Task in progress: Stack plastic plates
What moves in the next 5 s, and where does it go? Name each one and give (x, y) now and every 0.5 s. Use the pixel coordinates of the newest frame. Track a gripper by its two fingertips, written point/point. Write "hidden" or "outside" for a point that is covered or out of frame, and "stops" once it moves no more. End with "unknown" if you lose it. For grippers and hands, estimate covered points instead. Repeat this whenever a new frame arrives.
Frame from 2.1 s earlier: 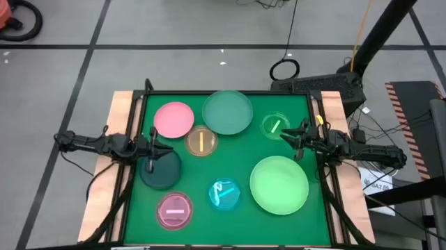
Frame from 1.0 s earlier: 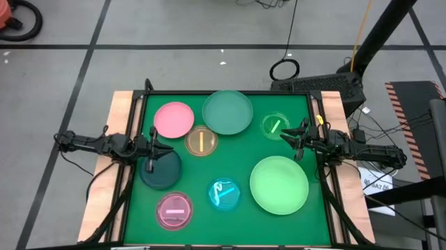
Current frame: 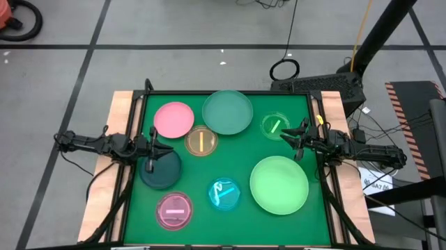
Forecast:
robot's left gripper: (173, 149)/(173, 152) (173, 149)/(173, 152) (171, 146)/(170, 148) (163, 140)/(163, 142) (169, 132)/(169, 134) (177, 125)/(178, 127) (188, 129)/(188, 131) (199, 139)/(199, 141) (223, 152)/(223, 154) (240, 160)/(240, 163) (254, 167)/(255, 169)
robot's right gripper: (280, 137)/(280, 133) (281, 135)/(282, 131) (285, 129)/(286, 125) (293, 123)/(294, 118) (284, 124)/(285, 119) (270, 130)/(272, 125) (271, 140)/(272, 136) (270, 150)/(270, 146) (270, 144)/(271, 139) stops

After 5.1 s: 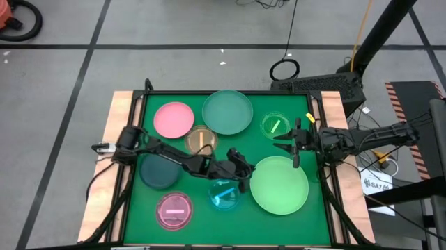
light green plate: (279, 185) (279, 185) (279, 185) (279, 185) (279, 185) (279, 184) (279, 185) (272, 193) (270, 191) (260, 173) (247, 151)
robot's left gripper: (256, 167)/(257, 169) (257, 166)/(258, 168) (255, 162)/(258, 169) (254, 162)/(258, 169) (256, 163)/(259, 170) (255, 164)/(259, 171) (255, 168)/(258, 175) (255, 170)/(256, 171) (258, 164)/(258, 164) (252, 152)/(252, 152) (236, 121)/(236, 121)

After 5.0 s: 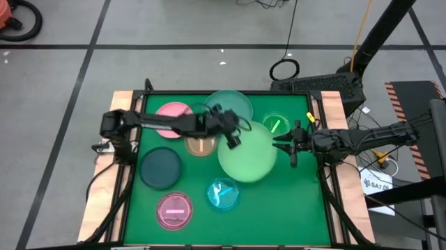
light green plate: (247, 151) (237, 128) (227, 104) (225, 102) (225, 105) (227, 105) (228, 109) (229, 115) stops
robot's left gripper: (236, 121)/(236, 121) (218, 88)/(219, 89) (211, 81)/(211, 81) (210, 81)/(211, 81) (210, 83)/(211, 83) (213, 83)/(214, 84) (213, 89)/(214, 90) (213, 90)/(214, 90) (214, 110)/(215, 111) (198, 133)/(199, 135) (188, 133)/(188, 134)
robot's right gripper: (273, 144)/(273, 139) (272, 133)/(273, 127) (275, 117)/(278, 111) (273, 116)/(276, 111) (273, 117)/(275, 112) (273, 117)/(275, 112) (271, 120)/(273, 115) (271, 121)/(273, 116) (271, 117)/(273, 113) (252, 134)/(252, 128) (237, 133)/(239, 128)

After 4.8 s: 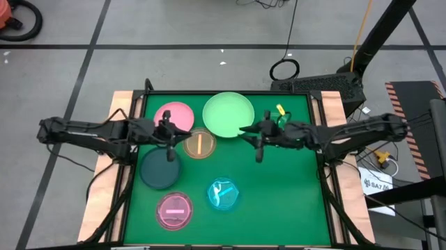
robot's left gripper: (192, 134)/(192, 135) (184, 135)/(184, 137) (175, 132)/(175, 133) (160, 118)/(161, 119) (158, 117)/(159, 118) stops
robot's right gripper: (238, 133)/(239, 128) (233, 130)/(235, 125) (221, 125)/(223, 120) (199, 116)/(200, 111) (180, 119)/(181, 114) (178, 128)/(178, 123) (176, 135)/(176, 130) (174, 138)/(174, 133) (176, 139)/(176, 132) (179, 139)/(179, 132) (180, 137)/(180, 132)

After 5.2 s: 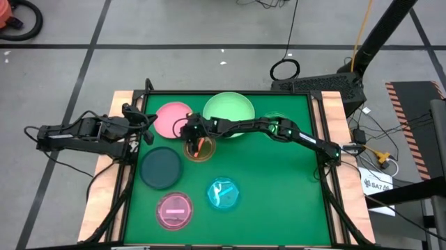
opaque pink plate: (174, 120) (172, 116) (170, 113) (200, 103) (217, 104) (227, 107) stops
robot's left gripper: (157, 115)/(158, 117) (157, 115)/(158, 117) (157, 115)/(158, 117) (157, 115)/(158, 117) (157, 115)/(158, 117) (158, 114)/(159, 115) (159, 114)/(160, 115) (170, 116)/(171, 117) (178, 136)/(179, 137) (176, 146)/(177, 147) (174, 148)/(175, 149)
robot's right gripper: (179, 136)/(179, 133) (178, 135)/(178, 135) (174, 132)/(174, 132) (203, 120)/(203, 120) (224, 120)/(224, 120) (224, 123)/(224, 123) (222, 118)/(223, 114) (215, 121)/(217, 114) (232, 103)/(235, 97) (241, 113)/(242, 111) (252, 127)/(252, 126)

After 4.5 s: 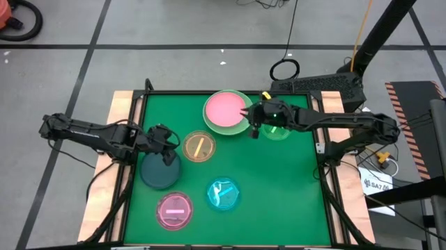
small dark teal plate: (160, 168) (160, 168) (160, 168) (160, 168) (160, 168) (160, 168) (160, 168) (160, 168) (161, 169) (164, 167) (194, 136)
robot's left gripper: (176, 146)/(177, 147) (174, 148)/(175, 149) (162, 149)/(162, 150) (164, 147)/(164, 149) (164, 143)/(163, 149) (167, 140)/(167, 146) (167, 143)/(166, 149) (166, 146)/(165, 151) (165, 150)/(165, 150) (167, 146)/(167, 146) (193, 116)/(193, 116)
robot's right gripper: (241, 113)/(242, 111) (252, 127)/(252, 126) (253, 119)/(253, 119) (257, 120)/(257, 119) (257, 120)/(257, 120) (259, 123)/(259, 122) stops

